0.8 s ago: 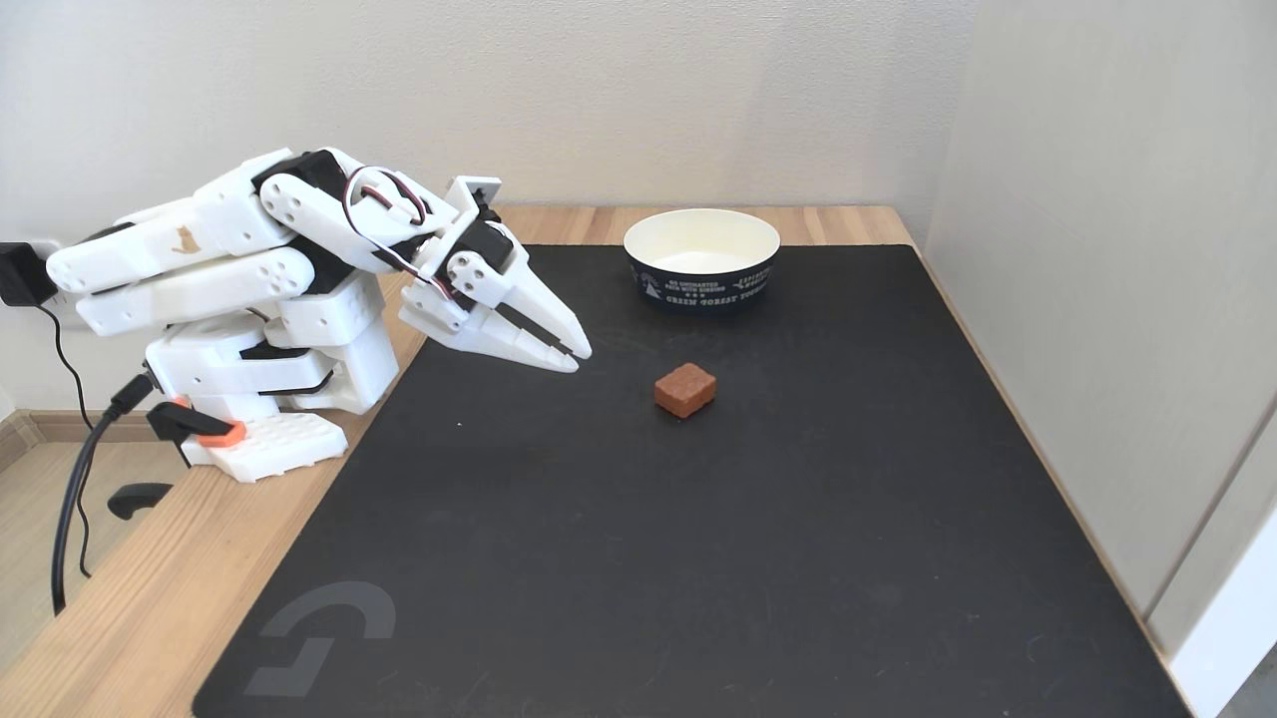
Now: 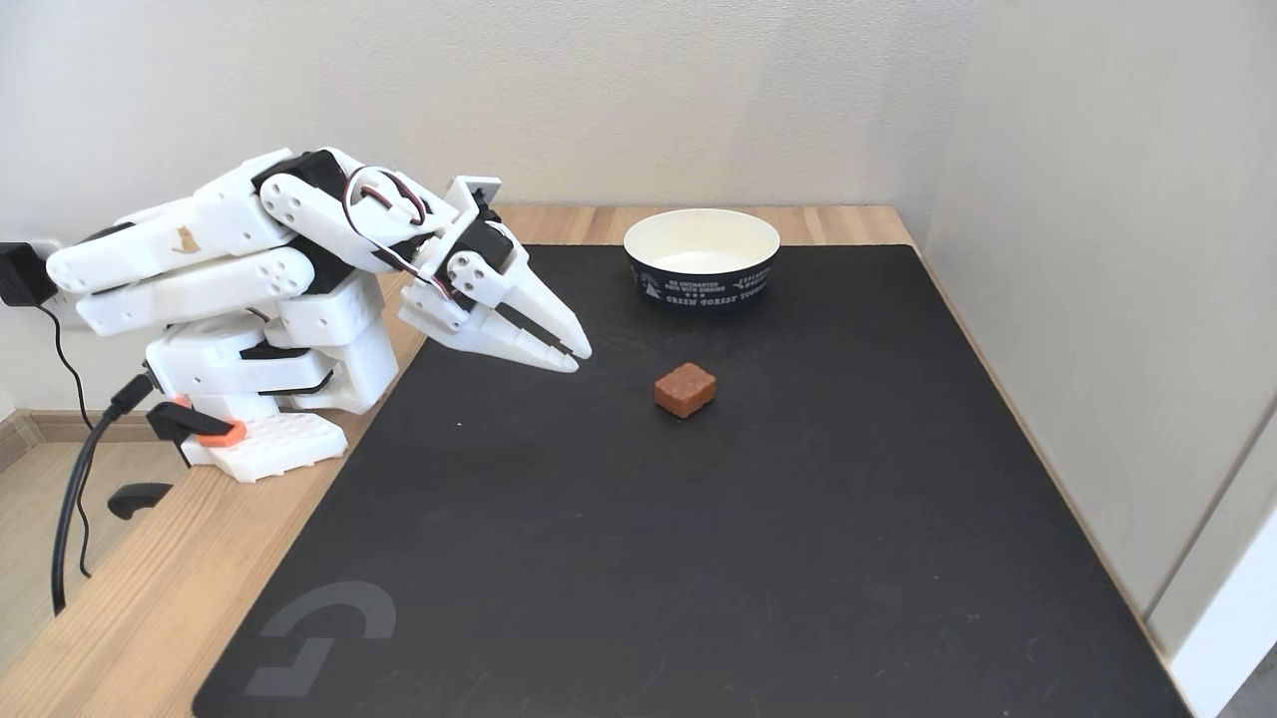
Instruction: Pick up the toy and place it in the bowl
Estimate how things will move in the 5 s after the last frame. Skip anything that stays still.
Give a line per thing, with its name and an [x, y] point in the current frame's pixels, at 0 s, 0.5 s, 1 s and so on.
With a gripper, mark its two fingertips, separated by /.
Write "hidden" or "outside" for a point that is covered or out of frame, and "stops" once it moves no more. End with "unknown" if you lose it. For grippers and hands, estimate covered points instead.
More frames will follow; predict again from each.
small brown toy block: [684, 389] [684, 389] [684, 389] [684, 389] [684, 389] [684, 389] [684, 389] [684, 389] [687, 390] [729, 289] [756, 175]
gripper: [579, 365]/[580, 365] [578, 367]/[579, 367] [582, 368]/[625, 315] [571, 351]/[626, 301] [642, 301]/[714, 291] [633, 334]/[703, 362] [644, 378]/[708, 421] [659, 396]/[725, 438] [665, 399]/[681, 409] [770, 270]/[778, 270] [734, 183]/[740, 181]

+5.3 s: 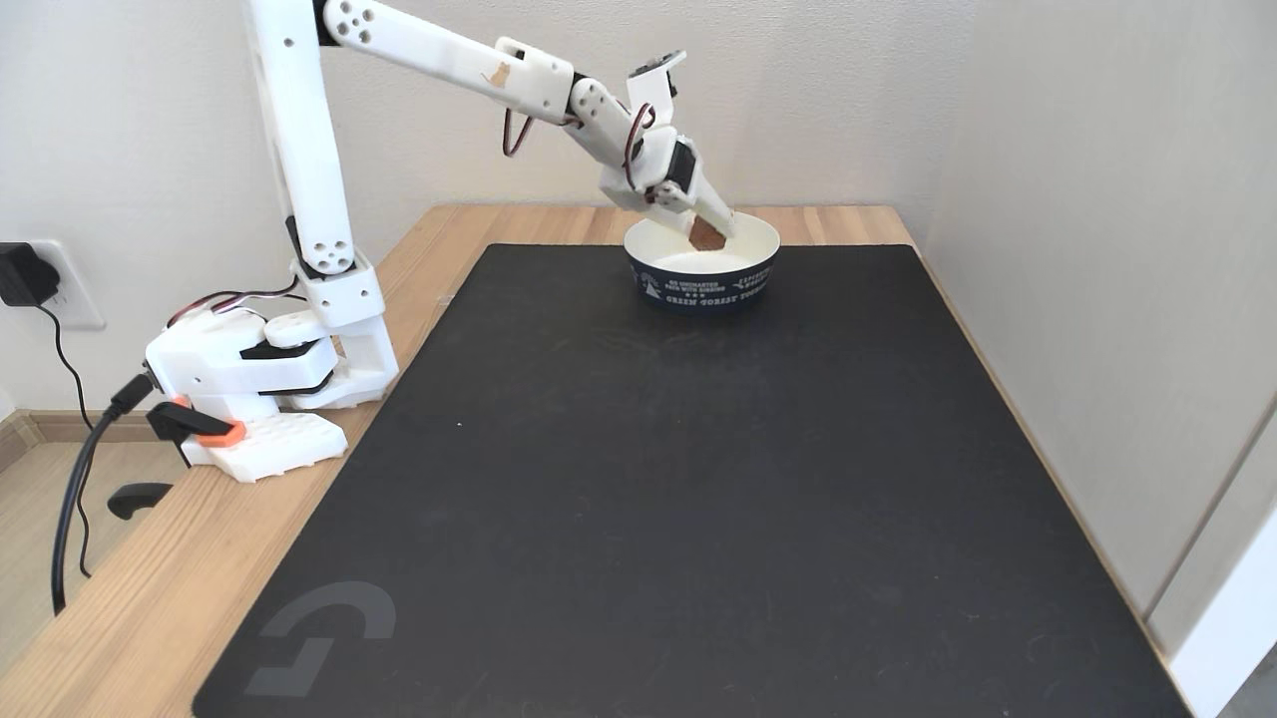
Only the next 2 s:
small brown toy block: [708, 233] [734, 273] stops
gripper: [704, 235]/[711, 233] [734, 177]/[737, 176] [646, 298]/[646, 297] [580, 371]/[580, 370] [573, 378]/[574, 377]

